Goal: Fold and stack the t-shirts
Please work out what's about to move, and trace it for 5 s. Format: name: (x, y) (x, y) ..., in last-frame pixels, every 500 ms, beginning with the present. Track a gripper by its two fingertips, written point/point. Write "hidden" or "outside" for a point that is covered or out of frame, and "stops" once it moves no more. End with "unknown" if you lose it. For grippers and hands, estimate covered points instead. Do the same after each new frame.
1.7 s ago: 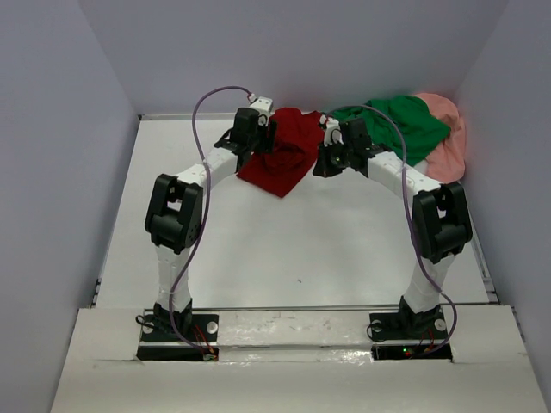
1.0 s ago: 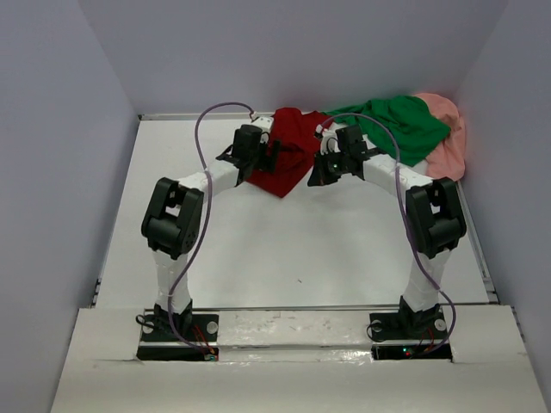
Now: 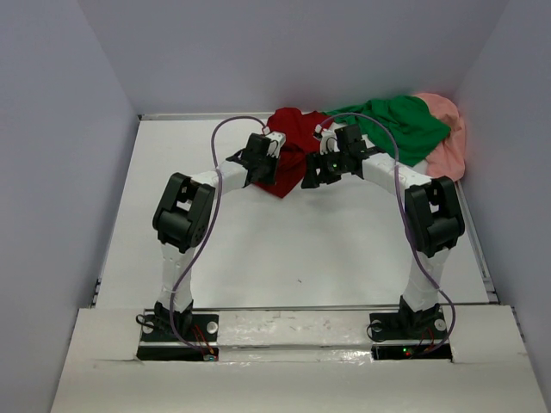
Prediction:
robot's left gripper: (275, 179)/(275, 179) (278, 171)/(278, 171) (276, 155)/(276, 155) (276, 110)/(276, 110) (269, 152)/(269, 152) (265, 158)/(281, 163) (272, 170)/(288, 176) (266, 165)/(282, 170) (274, 167)/(276, 168) (276, 149)/(276, 149) (277, 126)/(289, 130)

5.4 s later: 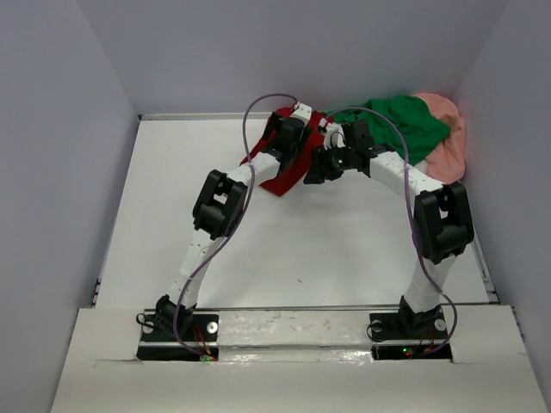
red t-shirt: (285, 150) (285, 150) (285, 150) (285, 150) (285, 150) (285, 150) (285, 150) (286, 154) (289, 166) (293, 177) (296, 187)
robot's left gripper: (271, 130)/(292, 138) (221, 109)/(250, 112) (218, 134)/(246, 136) (220, 136)/(247, 138) (221, 140)/(248, 142) (221, 141)/(249, 143) (222, 142)/(250, 144) (221, 143)/(248, 144) (221, 143)/(248, 144) (222, 143)/(249, 145) (230, 150)/(257, 154)
robot's right gripper: (304, 181)/(313, 178) (302, 179)/(302, 179) (271, 177)/(271, 177) (258, 180)/(258, 180) (268, 201)/(268, 201) (259, 158)/(259, 158) (263, 150)/(263, 150) (271, 165)/(271, 165) (280, 188)/(280, 188) (285, 213)/(285, 213) (280, 196)/(297, 183)

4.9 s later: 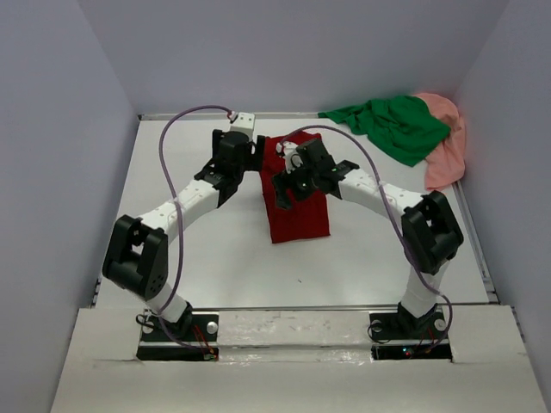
robot's left gripper: (227, 149)/(255, 153) (246, 178)/(269, 187) (257, 211)/(277, 219) (263, 216)/(282, 223) (268, 220)/(286, 226) (269, 221)/(284, 224) (274, 221)/(290, 224) (279, 221)/(295, 226) (279, 222)/(295, 227) (284, 227)/(299, 234) (287, 232)/(302, 239)
robot's right gripper: (277, 204)/(293, 191) (307, 214)/(324, 204) (327, 226)/(345, 218) (320, 227)/(335, 222) (317, 230)/(331, 226) (315, 227)/(326, 226) (320, 229)/(334, 226) (330, 227)/(346, 222) (337, 211)/(354, 203) (340, 224)/(357, 217) (335, 233)/(349, 230)

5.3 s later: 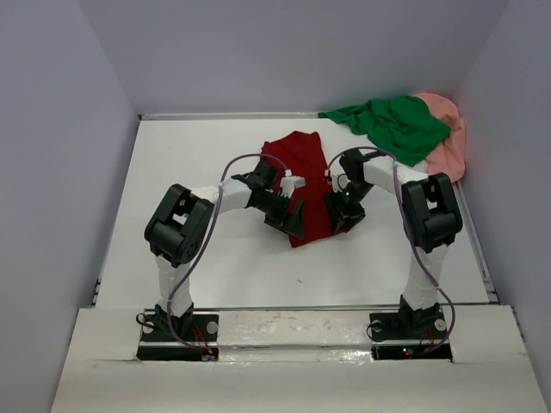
red t-shirt: (304, 188) (302, 188) (300, 184) (289, 161) (288, 145) (283, 141) (282, 137) stops
robot's left gripper: (288, 231)/(303, 237) (294, 234)/(294, 234) (289, 232)/(289, 232) (272, 193)/(272, 193) (274, 161)/(274, 161) (268, 144)/(268, 144) (259, 137)/(260, 137) (231, 134)/(253, 136) (229, 120)/(255, 125) (282, 159)/(282, 159) (283, 141)/(283, 141)
robot's right gripper: (333, 234)/(344, 231) (336, 231)/(336, 231) (329, 218)/(329, 218) (317, 189)/(317, 189) (310, 154)/(310, 154) (308, 139)/(308, 139) (305, 124)/(310, 123) (298, 143)/(317, 141) (320, 149)/(320, 149) (326, 158)/(326, 158) (325, 170)/(325, 170)

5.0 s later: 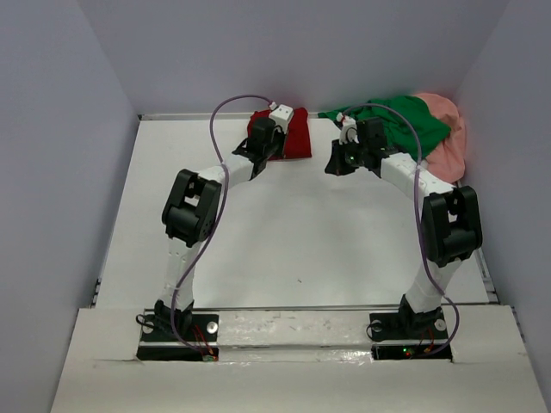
red t-shirt: (281, 135) (281, 135) (281, 135) (281, 135) (281, 135) (281, 135) (281, 135) (275, 133) (226, 141) (195, 157) (193, 158)
robot's left gripper: (283, 142)/(283, 142) (282, 128)/(282, 128) (274, 114)/(281, 115) (263, 119)/(285, 125) (268, 92)/(282, 94) (281, 119)/(287, 120) (287, 136)/(287, 136) (276, 140)/(276, 140) (216, 144)/(216, 144) (178, 161)/(178, 161) (168, 127)/(195, 123)
robot's right gripper: (325, 170)/(325, 170) (323, 174)/(323, 174) (322, 173)/(322, 173) (316, 176)/(329, 172) (316, 179)/(329, 175) (316, 182)/(328, 178) (316, 182)/(327, 178) (315, 179)/(327, 175) (315, 177)/(327, 174) (317, 174)/(328, 171) (321, 164)/(335, 160)

